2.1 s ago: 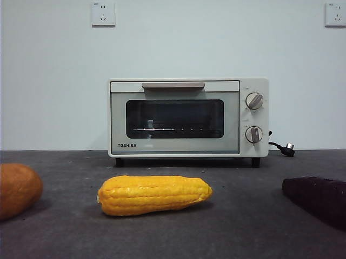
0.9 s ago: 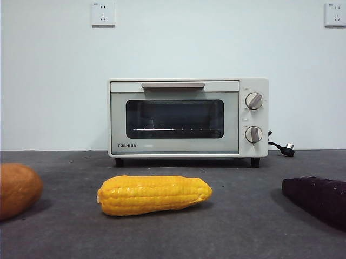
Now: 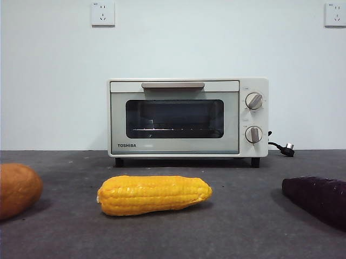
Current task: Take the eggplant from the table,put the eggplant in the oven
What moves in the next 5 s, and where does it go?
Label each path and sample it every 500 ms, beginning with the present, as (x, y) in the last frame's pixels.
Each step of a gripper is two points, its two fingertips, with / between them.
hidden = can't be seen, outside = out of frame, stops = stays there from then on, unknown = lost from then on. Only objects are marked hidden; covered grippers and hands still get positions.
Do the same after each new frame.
left gripper: outside outside outside (134, 35)/(136, 33) (155, 55)/(156, 52) (159, 69)/(161, 66) (161, 75)/(163, 72) (163, 81)/(165, 79) (165, 83)/(167, 80) (172, 84)/(175, 81) (198, 89)/(201, 86)

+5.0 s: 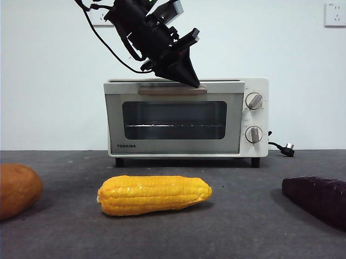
oven door with glass window: (174, 118) (173, 134) (173, 160) stops
left gripper: (197, 87)/(200, 84) (223, 135)/(226, 132) (212, 105)/(215, 102) (169, 9)/(172, 6) outside outside outside outside outside outside outside
right gripper: outside outside outside outside outside outside outside outside (312, 125)/(345, 125) (306, 190)/(345, 185) (316, 207)/(345, 198)

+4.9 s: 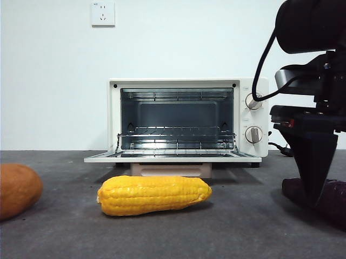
purple eggplant: (323, 202) (323, 202) (322, 192) (304, 110) (212, 86) (177, 97) (191, 116) (198, 122) (201, 124) stops
right gripper: (313, 207)/(345, 197) (329, 210)/(345, 201) (336, 204)/(345, 194) (313, 104)/(337, 113) (208, 77)/(234, 95) (168, 91)/(187, 105) (182, 112)/(198, 122) (187, 119)/(203, 130) (185, 119)/(205, 133) (188, 104)/(213, 123) (213, 41)/(246, 57)

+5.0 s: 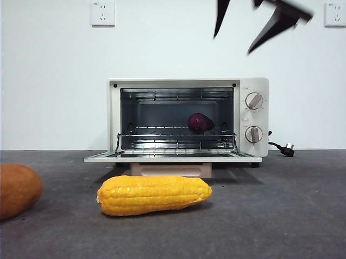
purple eggplant: (201, 123) (201, 123) (201, 123) (201, 123) (201, 123) (201, 123) (201, 123) (201, 123) hidden (198, 116) (197, 119)
oven door with glass window: (173, 160) (173, 160) (173, 160) (173, 160) (173, 160) (173, 160) (173, 160) (174, 158) (175, 132) (176, 118) (175, 118)
left gripper: outside outside outside outside outside (59, 93)/(61, 89) (67, 158)/(69, 154) (95, 176)/(97, 172) (114, 147)/(116, 143) (125, 108)/(128, 104) (123, 84)/(125, 80)

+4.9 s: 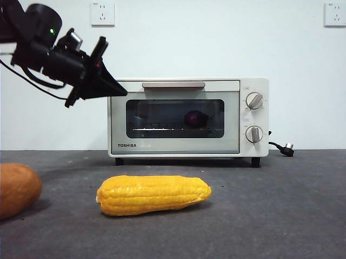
left gripper: (125, 96)/(128, 92) (116, 54)/(118, 51) outside outside outside outside outside outside outside outside outside

